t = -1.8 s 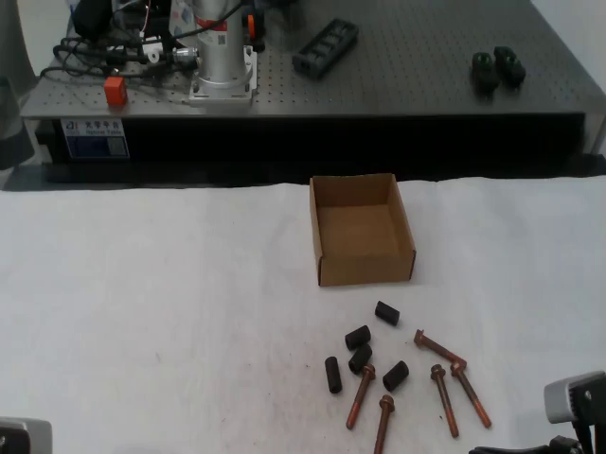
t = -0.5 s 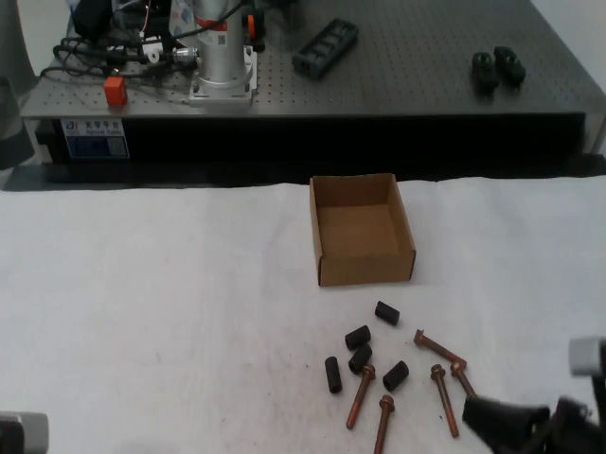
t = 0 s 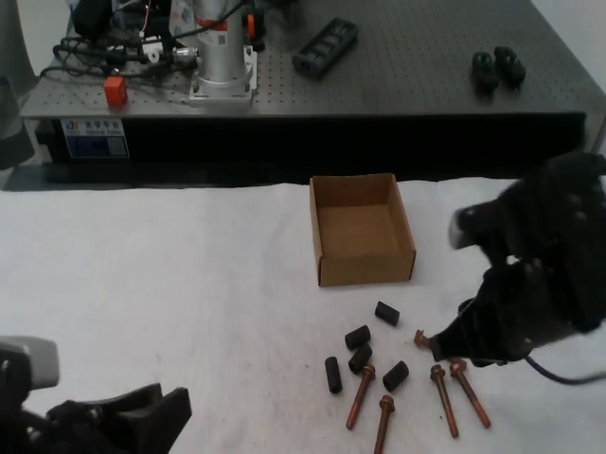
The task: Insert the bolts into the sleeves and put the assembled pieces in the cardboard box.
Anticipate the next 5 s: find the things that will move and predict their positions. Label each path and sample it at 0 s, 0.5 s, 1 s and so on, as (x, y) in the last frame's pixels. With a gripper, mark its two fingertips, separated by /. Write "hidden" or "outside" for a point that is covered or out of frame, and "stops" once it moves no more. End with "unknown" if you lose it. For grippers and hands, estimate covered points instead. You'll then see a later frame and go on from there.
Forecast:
copper-colored bolt: (472, 394) (472, 394) (474, 381) (515, 349) (557, 359) (558, 355) (508, 309) (458, 264) (408, 219) (399, 208) (390, 198)
black sleeve: (333, 375) (333, 375) (333, 375) (333, 375) (333, 375) (333, 375) (353, 351) (374, 327) (394, 304) (388, 275) (382, 246)
left gripper: (156, 393)/(186, 402) (185, 417)/(211, 429) (234, 387)/(241, 415) (275, 331)/(294, 352) (306, 336)/(342, 344) (317, 377)/(347, 387) (342, 351)/(365, 365) (366, 325)/(384, 344) (391, 299)/(403, 323) (386, 270)/(397, 292) (380, 242)/(390, 261)
right gripper: (457, 348)/(480, 359) (458, 387)/(478, 384) (463, 383)/(479, 377) (506, 345)/(520, 339) (547, 352)/(562, 346) (548, 348)/(563, 342) (499, 301)/(513, 294) (450, 255)/(462, 245) (401, 208)/(411, 196) (408, 212)/(419, 197) (416, 215)/(427, 198)

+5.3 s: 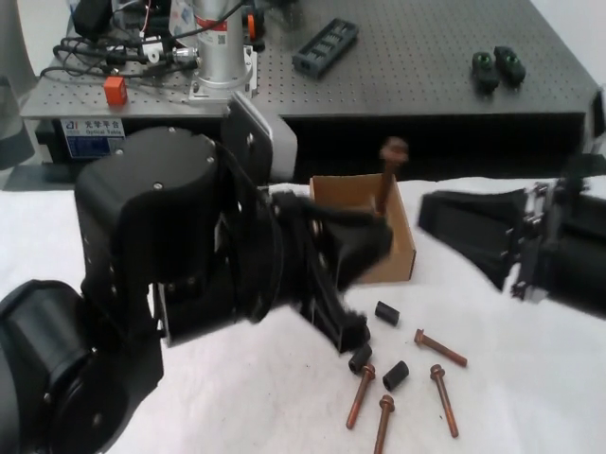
copper-colored bolt: (384, 192) (357, 156) (346, 214) (346, 233) (354, 239) (355, 239) hidden hidden hidden hidden (356, 240)
black sleeve: (378, 229) hidden (346, 208) (348, 229) (356, 232) (358, 233) hidden hidden hidden hidden (359, 235)
copper-colored bolt: (440, 349) (440, 349) (440, 349) (440, 349) (441, 347) (452, 342) (500, 359) (528, 369) (516, 346) (481, 275) (409, 172)
black sleeve: (358, 338) (358, 338) (358, 338) (358, 338) (358, 338) (358, 338) (358, 338) (357, 338) (355, 333) (360, 311) (375, 270)
left gripper: (377, 225)/(386, 242) (348, 151)/(365, 157) (337, 212)/(351, 216) (326, 212)/(354, 215) (319, 181)/(348, 186) (327, 244)/(356, 259) (342, 299)/(364, 318) (351, 333)/(366, 352) (350, 330)/(363, 346) (355, 310)/(368, 327) (371, 270)/(384, 293)
right gripper: (420, 218)/(432, 199) (498, 257)/(507, 243) (515, 342)/(540, 331) (458, 337)/(482, 341) (435, 361)/(453, 352) (449, 347)/(464, 338) (494, 357)/(509, 348) (521, 363)/(536, 355) (509, 342)/(523, 334) (472, 275)/(484, 267) (399, 173)/(411, 162)

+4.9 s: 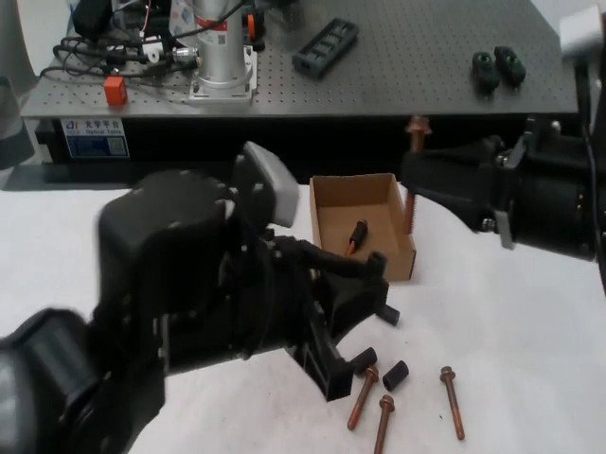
copper-colored bolt: (356, 240) (356, 240) (356, 240) (356, 240) (356, 240) (356, 240) (356, 240) (389, 246) (390, 246) hidden hidden
black sleeve: (359, 235) (359, 235) (359, 235) (359, 235) (359, 235) (359, 235) (359, 235) (390, 241) (391, 241) hidden hidden
copper-colored bolt: (414, 174) (388, 165) (388, 176) (377, 177) (356, 161) (349, 165) (339, 208) (325, 231) (335, 230) hidden hidden
black sleeve: (374, 270) (379, 268) (376, 248) (371, 230) (355, 175) hidden hidden (324, 222) (336, 222) hidden hidden
left gripper: (370, 270)/(383, 292) (374, 268)/(389, 294) (371, 250)/(387, 273) (366, 230)/(382, 251) (349, 175)/(365, 189) (342, 153)/(358, 159) (331, 213)/(347, 219) (329, 198)/(353, 201) (302, 262)/(323, 271) (343, 347)/(365, 364) (343, 347)/(365, 364)
right gripper: (404, 175)/(416, 164) (378, 166)/(390, 154) (377, 175)/(390, 164) (400, 190)/(412, 177) (462, 205)/(471, 187) (522, 261)/(533, 242) (508, 345)/(536, 326) (452, 404)/(477, 405) (446, 393)/(464, 393) (446, 395)/(464, 394) (452, 400)/(469, 397)

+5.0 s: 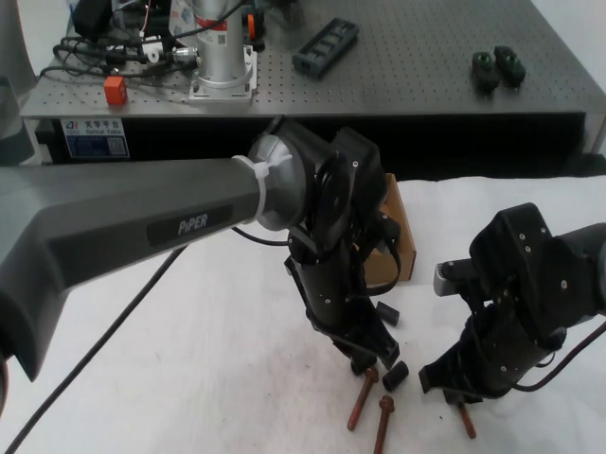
copper-colored bolt: (460, 403) (460, 409) (486, 376) (507, 358) (511, 371) (475, 302) (429, 213) (412, 169) (408, 183) (407, 184) (367, 166)
black sleeve: (364, 360) (364, 364) (364, 364) hidden hidden hidden (385, 240) (392, 252) (396, 257) (395, 242) (365, 179)
left gripper: (343, 347)/(365, 364) (344, 349)/(365, 366) (346, 358)/(365, 376) (344, 369)/(363, 384) (345, 366)/(359, 380) (358, 319)/(371, 336) (374, 261)/(387, 281) (387, 249)/(401, 274) (391, 253)/(403, 276) (390, 237)/(404, 261) (361, 174)/(375, 191)
right gripper: (452, 400)/(469, 397) (453, 408)/(470, 404) (477, 369)/(493, 364) (495, 346)/(511, 340) (499, 359)/(515, 352) (464, 290)/(479, 282) (419, 202)/(433, 191) (402, 159)/(416, 148) (399, 171)/(412, 160) (399, 173)/(412, 161) (439, 176)/(450, 155)

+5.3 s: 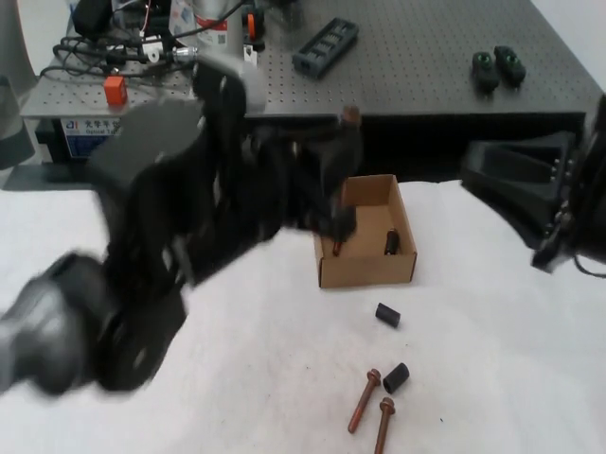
copper-colored bolt: (343, 156) hidden (349, 234) (352, 236) (353, 238) (353, 238) (353, 238) hidden hidden hidden hidden
black sleeve: (347, 142) hidden (351, 228) (354, 231) (355, 234) (355, 234) (355, 234) hidden hidden hidden hidden
black sleeve: (388, 316) (388, 316) (388, 316) (388, 316) (388, 316) (388, 316) (396, 311) (436, 284) (475, 258) (489, 245) (508, 239)
left gripper: (343, 135)/(357, 149) (345, 160)/(360, 168) (343, 208)/(359, 212) (334, 217)/(358, 222) (311, 223)/(337, 227) (280, 251)/(303, 252) (264, 282)/(284, 281) (308, 323)/(329, 328) (352, 364)/(373, 375) (357, 388)/(376, 399) (352, 388)/(364, 397)
right gripper: (464, 178)/(472, 151) (496, 201)/(506, 181) (512, 265)/(522, 249) (491, 315)/(512, 319) (454, 325)/(478, 333) (417, 325)/(435, 321) (395, 320)/(408, 306) (434, 293)/(447, 282) (472, 267)/(487, 257) (486, 253)/(500, 244) (504, 249)/(518, 239)

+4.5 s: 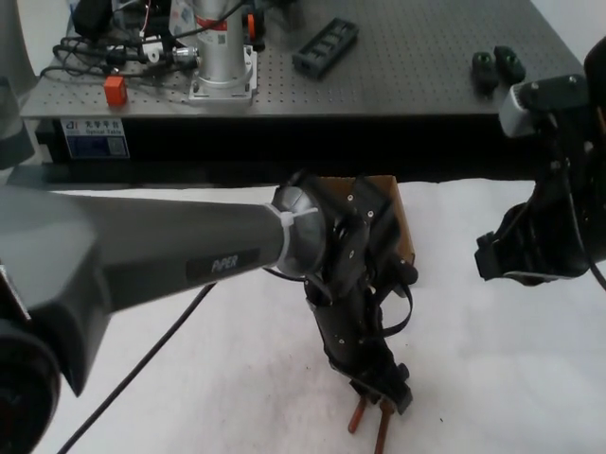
copper-colored bolt: (364, 401) (360, 391) (385, 285) (394, 246) (411, 224) (406, 193) hidden hidden (376, 245) stops
black sleeve: (489, 245) (508, 239) (440, 342) (397, 332) (409, 244) (432, 189) hidden hidden (377, 239) stops
copper-colored bolt: (383, 429) (383, 429) (383, 429) (383, 429) (383, 429) (383, 429) (383, 429) (378, 428) (357, 432) (278, 298) (249, 321)
left gripper: (357, 388)/(376, 399) (352, 388)/(364, 397) (383, 267)/(395, 276) (394, 221)/(406, 230) (391, 236)/(406, 248) (371, 340)/(392, 341) (365, 432)/(388, 437) (371, 428)/(387, 440) (351, 429)/(364, 439) (274, 282)/(289, 288) (246, 300)/(263, 306)
right gripper: (486, 253)/(500, 244) (504, 249)/(518, 239) (434, 360)/(446, 341) (389, 352)/(401, 332) (401, 260)/(414, 245) (400, 192)/(414, 183) (371, 206)/(387, 203) (375, 169)/(399, 164) (423, 144)/(464, 137) (395, 352)/(430, 345) (372, 372)/(408, 379)

